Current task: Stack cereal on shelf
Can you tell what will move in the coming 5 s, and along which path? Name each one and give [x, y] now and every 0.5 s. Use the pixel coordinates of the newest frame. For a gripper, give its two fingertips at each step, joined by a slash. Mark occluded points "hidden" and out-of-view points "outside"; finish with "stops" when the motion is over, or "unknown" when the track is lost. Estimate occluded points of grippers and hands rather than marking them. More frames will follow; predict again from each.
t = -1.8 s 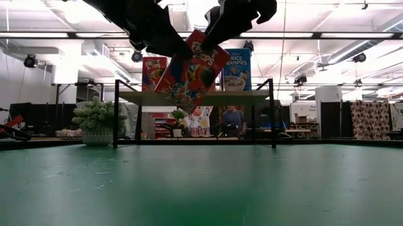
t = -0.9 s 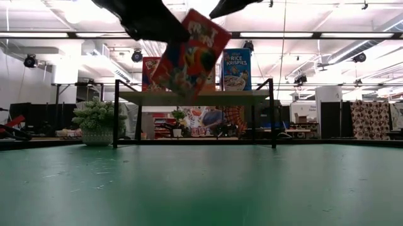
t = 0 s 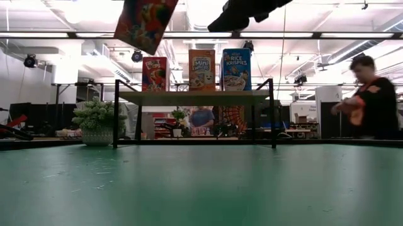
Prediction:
red Froot Loops cereal box: [148, 13] [136, 30] [149, 45] [153, 52] [153, 55] [154, 58] [155, 60] [157, 59] [151, 43] [154, 40] [155, 41]
robot's left gripper: outside [129, 19]/[134, 19] [145, 37]/[148, 36] [146, 42]/[146, 41] [146, 46]/[147, 45] [151, 52]/[152, 51] [150, 54]/[152, 53] [150, 48]/[151, 46] [144, 35]/[143, 31] [148, 33]/[147, 29] [149, 34]/[147, 30]
robot's right gripper: [223, 17]/[211, 27] [219, 21]/[208, 31] [218, 20]/[207, 29] [222, 27]/[209, 35] [223, 29]/[210, 37] [223, 30]/[210, 38] [223, 30]/[210, 38] [221, 25]/[209, 35] outside outside [170, 3]/[168, 11]

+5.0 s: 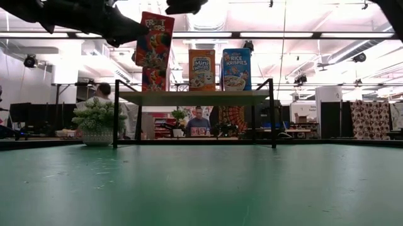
red Froot Loops cereal box: [155, 41] [155, 42] [155, 44] [157, 38] [157, 38] [157, 40] [158, 49] [155, 48] [152, 58] [153, 65] [153, 68]
robot's left gripper: [149, 34]/[147, 30] [149, 35]/[148, 31] [149, 37]/[148, 33] [151, 31]/[150, 27] [151, 30]/[150, 26] [150, 33]/[151, 28] [150, 36]/[151, 30] [145, 29]/[146, 24] [129, 3]/outside [131, 12]/[132, 5] [132, 13]/[134, 5]
robot's right gripper: [170, 3]/[168, 11] [168, 12]/[166, 20] [165, 17]/[163, 24] [162, 19]/[163, 27] [162, 28]/[163, 35] [161, 28]/[162, 33] [160, 27]/[161, 32] [159, 26]/[160, 29] [153, 31]/[154, 33] [156, 45]/[158, 46] [155, 48]/[158, 50]

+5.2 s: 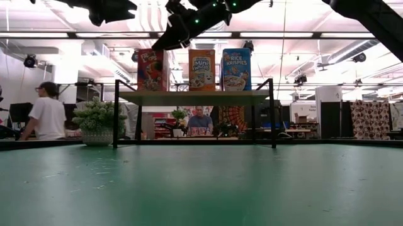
robot's left gripper: [135, 16]/[136, 8] [139, 23]/[141, 15] [139, 24]/[141, 16] [140, 25]/[142, 16] [130, 8]/outside [116, 29]/[102, 15] [109, 37]/[95, 24] [105, 36]/[100, 31] [104, 20]/[104, 20] outside [126, 6]/[126, 6]
robot's right gripper: [154, 47]/[157, 49] [163, 31]/[165, 33] [167, 50]/[167, 50] [168, 54]/[168, 54] [155, 54]/[155, 54] [149, 59]/[149, 59] [156, 60]/[156, 60] [199, 42]/[199, 42] [237, 27]/[237, 27] [256, 9]/[256, 9] [230, 24]/[230, 24]

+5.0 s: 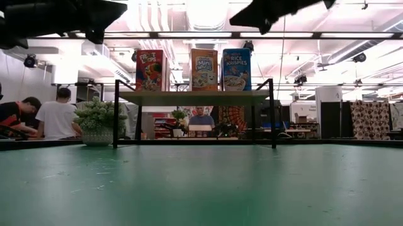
robot's left gripper: [126, 6]/[126, 6] [134, 8]/[134, 8] [134, 9]/[134, 9] [134, 8]/[134, 8] [134, 7]/[134, 7] [134, 7]/[134, 7] [134, 8]/[134, 8] [134, 8]/[134, 8] [134, 8]/[134, 8] [134, 8]/[134, 8] [134, 2]/[134, 2]
robot's right gripper: [230, 24]/[230, 24] [212, 30]/[212, 30] [192, 40]/[192, 40] [192, 47]/[192, 47] [187, 49]/[187, 49] [188, 45]/[188, 45] [194, 43]/[194, 43] [199, 51]/[199, 51] [205, 55]/[205, 55] [205, 55]/[205, 55] [195, 42]/[195, 42]

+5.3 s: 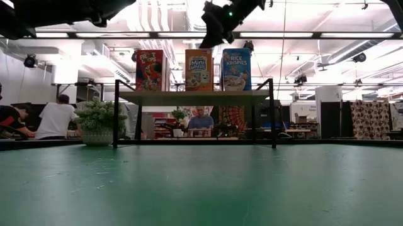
robot's right gripper: [199, 48]/[199, 48] [200, 53]/[200, 53] [197, 54]/[197, 54] [197, 55]/[197, 55] [198, 56]/[198, 56] [199, 56]/[199, 56] [198, 55]/[198, 55] [195, 45]/[195, 45] [200, 61]/[200, 61] [199, 61]/[199, 61] [195, 31]/[195, 31]

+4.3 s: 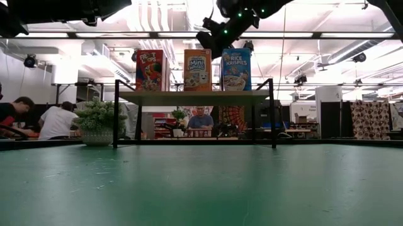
robot's left gripper: [130, 2]/[130, 2] [130, 2]/[130, 2] [120, 3]/[120, 3] [95, 6]/[95, 6] [96, 7]/[96, 7] [96, 6]/[96, 6] [96, 7]/[96, 7] [96, 7]/[96, 7] [96, 7]/[96, 7] [96, 7]/[96, 7] [96, 11]/[96, 11]
robot's right gripper: [199, 61]/[199, 61] [200, 45]/[200, 45] [198, 17]/[198, 17] [238, 19]/[238, 19] [242, 47]/[242, 47] [217, 67]/[217, 67] [211, 61]/[211, 61] [204, 76]/[204, 76] [206, 78]/[206, 78] [200, 69]/[200, 69] [206, 45]/[206, 45]

